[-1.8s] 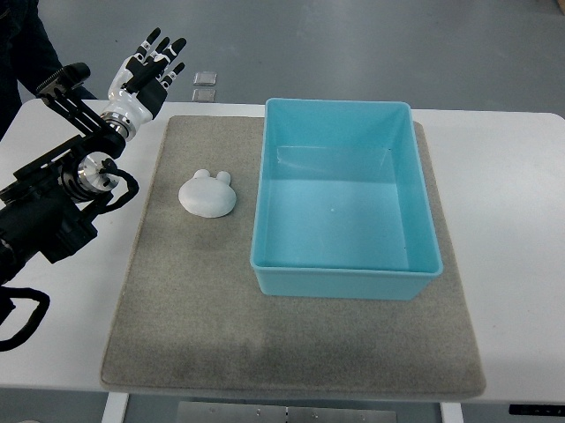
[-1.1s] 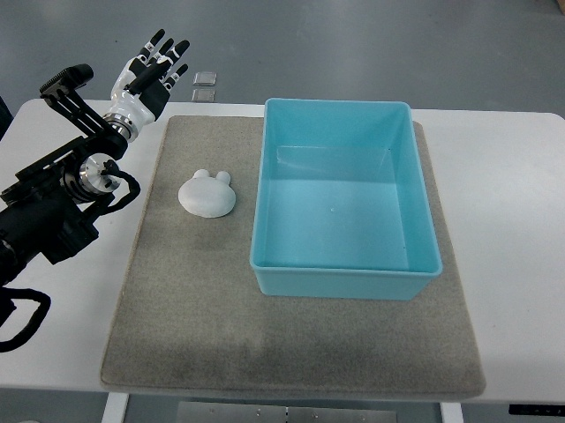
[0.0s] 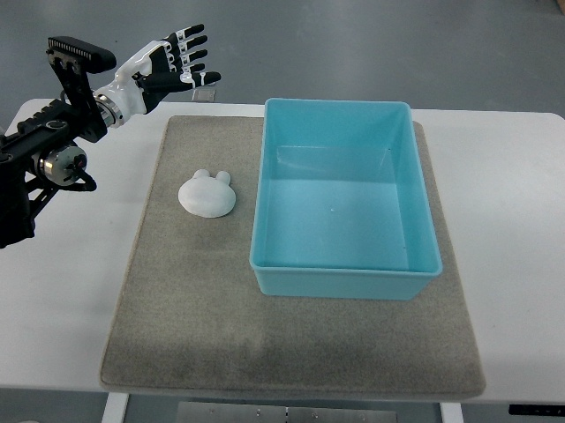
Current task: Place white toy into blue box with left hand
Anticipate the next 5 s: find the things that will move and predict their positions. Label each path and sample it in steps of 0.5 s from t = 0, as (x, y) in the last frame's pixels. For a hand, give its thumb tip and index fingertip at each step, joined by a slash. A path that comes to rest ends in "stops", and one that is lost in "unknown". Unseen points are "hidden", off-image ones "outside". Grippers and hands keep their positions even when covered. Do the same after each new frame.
white plush toy: (207, 195) (207, 195) (207, 195) (207, 195) (207, 195) (207, 195) (208, 195) (209, 193) (209, 190) (208, 183) (212, 158)
left robot hand: (218, 77)/(201, 27) (216, 118)/(219, 60) (214, 159)/(237, 93) (204, 194)/(248, 130) (196, 205)/(249, 149) (200, 215)/(255, 165) (204, 220)/(256, 178) (207, 218)/(249, 187) (212, 211)/(240, 193) (218, 198)/(233, 188) (224, 172)/(239, 162)

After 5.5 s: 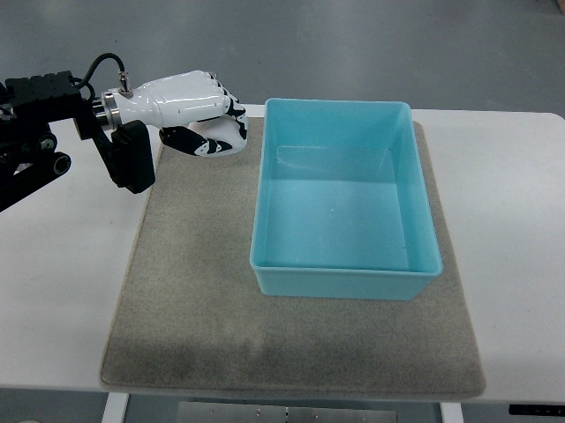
white plush toy: (217, 133) (246, 146) (275, 159) (283, 182) (287, 178) (317, 176) stops
left robot hand: (230, 147)/(245, 137) (258, 161)/(274, 152) (286, 176)/(302, 168) (293, 203)/(309, 196) (289, 204)/(325, 182) (288, 201)/(334, 168) (269, 174)/(317, 120) (267, 128)/(286, 52) (257, 79)/(243, 0) (219, 29)/(172, 0) (172, 14)/(139, 0)

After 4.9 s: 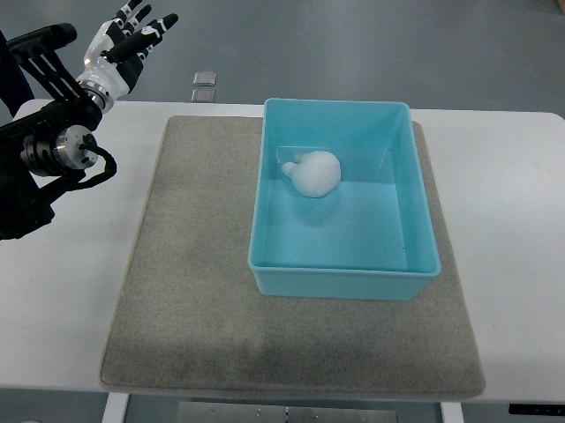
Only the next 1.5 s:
left robot hand: (176, 17)/(139, 0) (162, 5)/(142, 0) (170, 15)/(153, 10) (170, 17)/(152, 11)

